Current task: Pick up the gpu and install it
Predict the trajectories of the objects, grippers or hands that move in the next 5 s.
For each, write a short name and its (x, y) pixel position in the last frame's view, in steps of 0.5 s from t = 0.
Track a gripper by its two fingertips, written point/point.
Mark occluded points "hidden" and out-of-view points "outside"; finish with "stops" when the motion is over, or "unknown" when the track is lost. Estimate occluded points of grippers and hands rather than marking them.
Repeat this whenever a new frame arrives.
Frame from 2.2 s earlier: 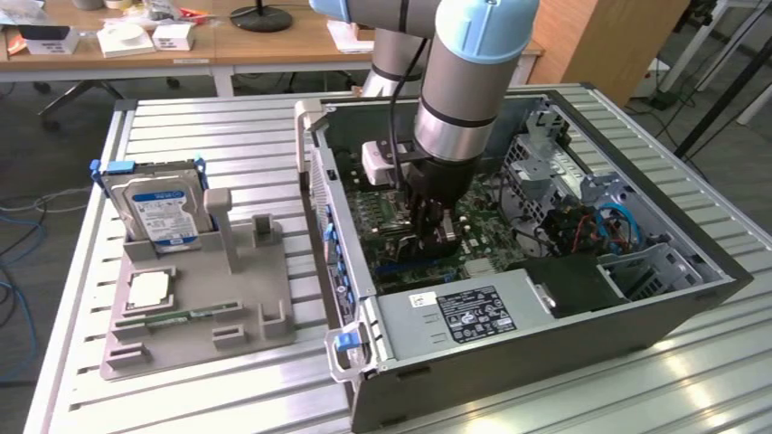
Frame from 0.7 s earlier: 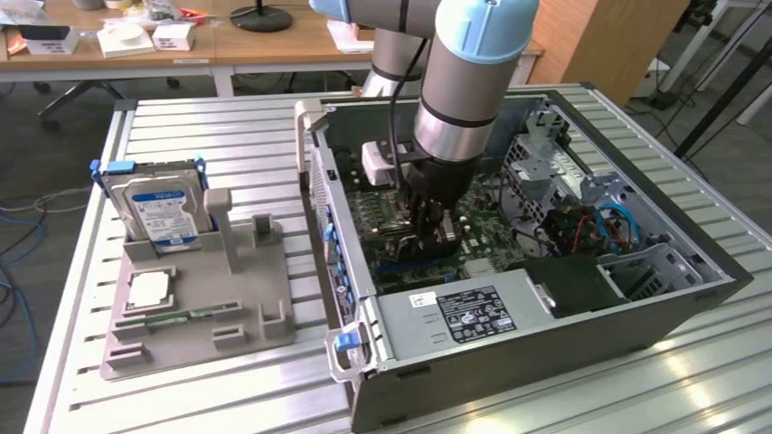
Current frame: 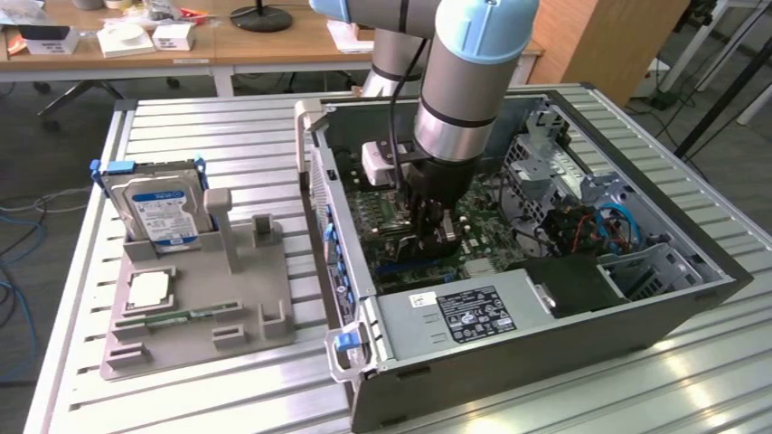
gripper: (415, 243)/(419, 253) (415, 243)/(419, 253) (415, 243)/(419, 253) (413, 239)/(421, 256) (413, 239)/(421, 256) (413, 239)/(421, 256) (413, 239)/(421, 257) (414, 238)/(421, 255) (415, 233)/(422, 251) (416, 227)/(424, 244) (419, 218)/(427, 236)

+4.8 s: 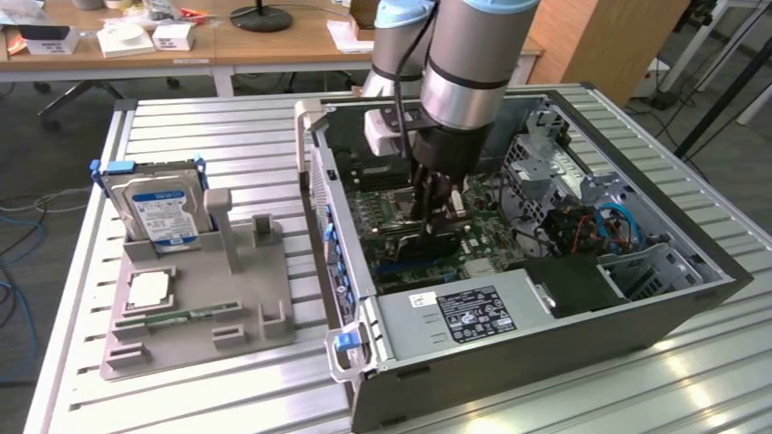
gripper: (418, 222)/(425, 240) (420, 212)/(428, 230) (423, 201)/(431, 219) (425, 190)/(434, 208) (428, 178)/(437, 196) (429, 173)/(439, 190) (429, 173)/(439, 190) (429, 173)/(439, 190) (431, 175)/(437, 188) (434, 182)/(434, 182) (434, 182)/(434, 182)

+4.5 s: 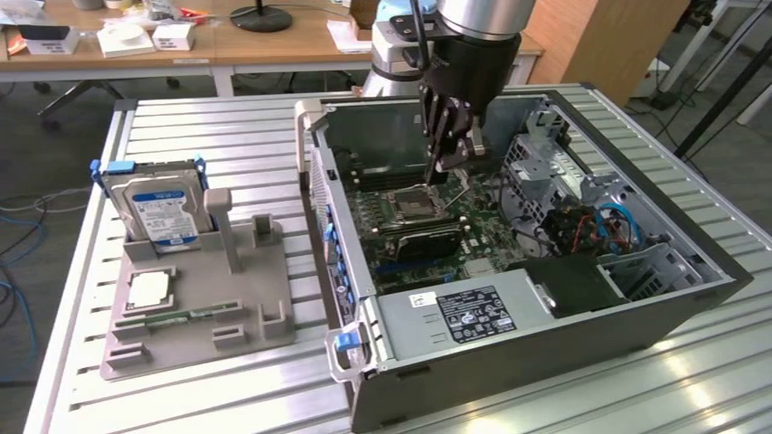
gripper: (434, 182)/(434, 182) (434, 182)/(434, 182) (433, 186)/(433, 186) (432, 192)/(432, 192) (430, 197)/(430, 197) (428, 202)/(428, 202) (427, 204)/(428, 204) (426, 206)/(426, 206) (425, 209)/(425, 209) (424, 214)/(424, 214) (423, 219)/(423, 219)

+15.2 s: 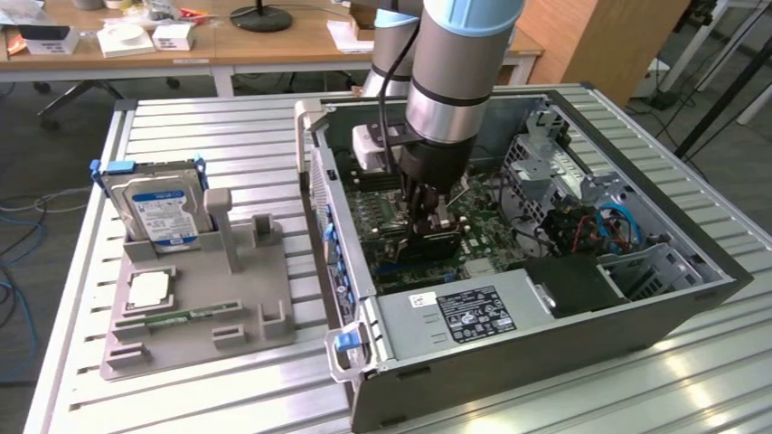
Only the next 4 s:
gripper: (413, 238)/(413, 238) (413, 237)/(413, 237) (415, 231)/(415, 231) (417, 223)/(417, 223) (419, 212)/(419, 212) (422, 201)/(422, 202) (424, 195)/(424, 195) stops

